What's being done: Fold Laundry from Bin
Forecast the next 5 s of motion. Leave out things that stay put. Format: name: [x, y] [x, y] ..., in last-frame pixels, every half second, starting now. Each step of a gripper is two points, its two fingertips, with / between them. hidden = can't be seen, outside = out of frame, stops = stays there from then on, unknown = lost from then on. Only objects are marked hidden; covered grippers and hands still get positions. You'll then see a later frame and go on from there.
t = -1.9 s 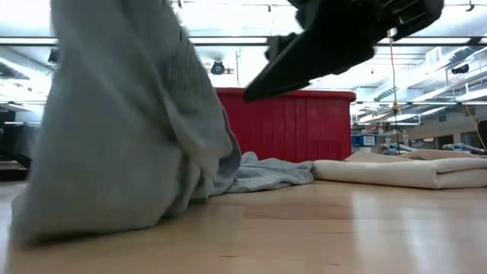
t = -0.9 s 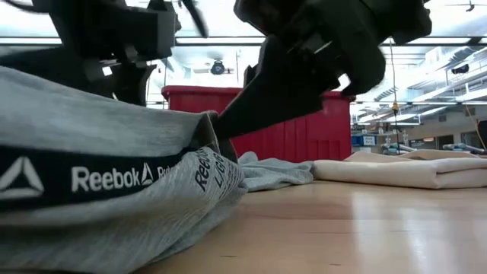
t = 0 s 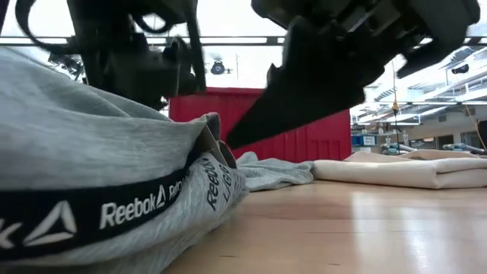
gray Reebok shirt: [118, 175] [126, 172] [242, 171] [272, 176] [266, 179] [260, 181] [228, 181] [207, 175] [189, 166] [181, 157] [211, 145]
robot's left gripper: [141, 159]/[127, 164] [191, 93]/[190, 95] outside [346, 44]/[323, 40] [240, 124]/[206, 125] [216, 172]/[206, 176] [104, 74]/[101, 73] outside outside outside outside
robot's right gripper: [239, 138]/[237, 141] [346, 61]/[334, 75] outside/[425, 19] outside/[470, 63] [468, 96]/[430, 98] outside/[481, 196] outside outside outside outside [480, 28]/[470, 33]

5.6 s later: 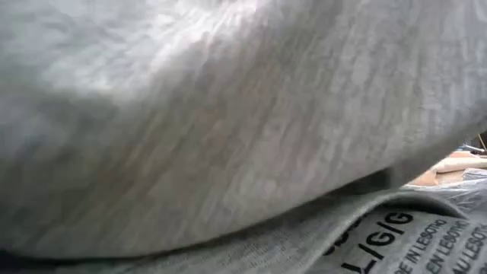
gray Reebok shirt: [247, 129] [331, 148] [350, 171] [350, 183] [350, 183] [342, 196] [331, 196] [331, 196] [331, 196] [331, 196] [322, 181]
robot's left gripper: outside [394, 59]/[395, 58] [386, 72]/[388, 73] [391, 42]/[407, 48] [304, 143]/[308, 154] [244, 181]/[249, 186] [240, 148]/[244, 156] [273, 89]/[267, 94] [223, 87]/[213, 91] [212, 85]/[198, 89] [216, 90]/[203, 96]
robot's right gripper: [427, 87]/[425, 87] [381, 78]/[382, 78] [438, 101]/[438, 101] outside outside outside [420, 111]/[422, 111] [349, 123]/[348, 118] [293, 128]/[289, 125] [275, 160]/[270, 154] [270, 129]/[270, 129]

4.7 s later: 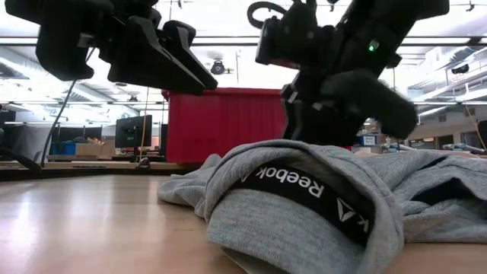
gray Reebok shirt: [331, 196] [316, 171] [359, 165] [346, 139] [298, 137] [315, 183] [310, 182] [301, 180] [301, 180] [311, 184] [328, 190]
robot's left gripper: [215, 86]/[202, 91] [219, 95]/[209, 101] [220, 102]/[212, 106] [215, 109]/[206, 114] [212, 108]/[198, 112] [230, 164]/[231, 168] [152, 150]/[155, 162] [167, 111]/[165, 115] [169, 175]/[148, 180] [188, 135]/[179, 140] [182, 151]/[178, 159]
robot's right gripper: [280, 177]/[275, 169] [278, 78]/[279, 79] [390, 87]/[391, 87] outside outside [475, 93]/[460, 103] outside/[483, 111] [422, 82]/[414, 91] [376, 68]/[363, 85] [264, 186]/[266, 180] outside

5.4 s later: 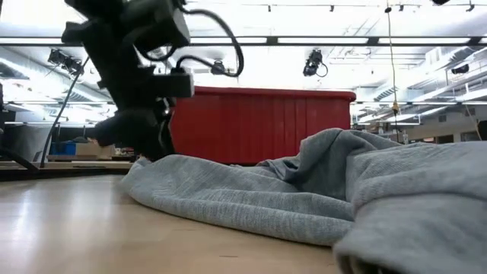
gray Reebok shirt: [342, 194] [287, 198] [232, 202] [232, 202] [232, 202] [243, 179] [254, 155] [264, 141] [273, 160] [282, 179] [282, 179]
robot's left gripper: [173, 161]/[168, 171] [105, 161]/[99, 174] [136, 114]/[132, 124] [157, 102]/[153, 109] [142, 111]/[136, 118] [122, 109]/[112, 117] [122, 110]/[113, 117] [133, 103]/[125, 109] [152, 107]/[144, 112] [208, 124]/[196, 130] [276, 111]/[264, 116]
robot's right gripper: outside/[422, 8] [412, 61]/[386, 73] [302, 75]/[298, 81] [231, 113]/[234, 109] [178, 125]/[182, 114] [204, 168]/[202, 155] [205, 90]/[205, 89] outside [286, 22]/[285, 23] [396, 81]/[368, 90] [439, 49]/[407, 61]

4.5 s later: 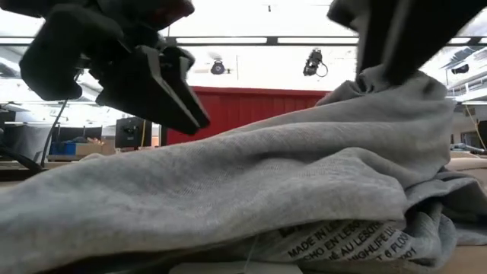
gray Reebok shirt: [282, 179] [282, 179] [282, 179] [280, 175] [277, 170] [274, 165] [267, 159] [258, 153] [254, 150] [269, 156] [281, 157]
robot's left gripper: [208, 124]/[196, 130] [276, 111]/[264, 116] [307, 133]/[300, 146] [297, 147]/[297, 147] [258, 70]/[258, 70] [254, 51]/[254, 51] outside outside outside outside outside
robot's right gripper: [396, 81]/[368, 90] [439, 49]/[407, 61] [467, 17]/[427, 37] [465, 15]/[426, 35] [414, 67]/[399, 67] [413, 107]/[403, 100] [316, 41]/[315, 32] [325, 29]/[323, 28] [270, 100]/[270, 93] outside [287, 17]/[287, 17]

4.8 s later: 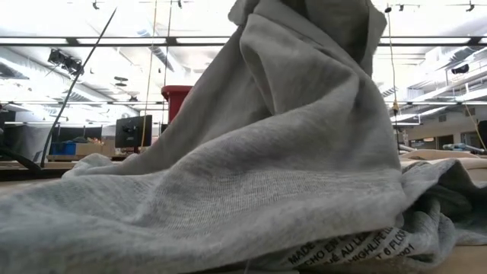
gray Reebok shirt: [278, 156] [285, 158] [323, 164] [327, 175] [331, 186] [321, 187] [306, 187] [327, 186] stops
robot's left gripper: outside [264, 2]/[264, 2] [297, 45]/[297, 45] [290, 56]/[290, 56] [171, 144]/[171, 144] [163, 180]/[163, 180] [166, 179]/[166, 179] [167, 179]/[167, 179] [167, 149]/[167, 149] [232, 142]/[232, 142] [256, 141]/[256, 142]
robot's right gripper: outside/[287, 7] [345, 26]/[345, 26] [428, 70]/[428, 70] [435, 86]/[432, 84] outside [402, 20]/[384, 48] [397, 235]/[378, 214] outside outside/[463, 63] [391, 153]/[384, 149] [352, 130]/[348, 127]

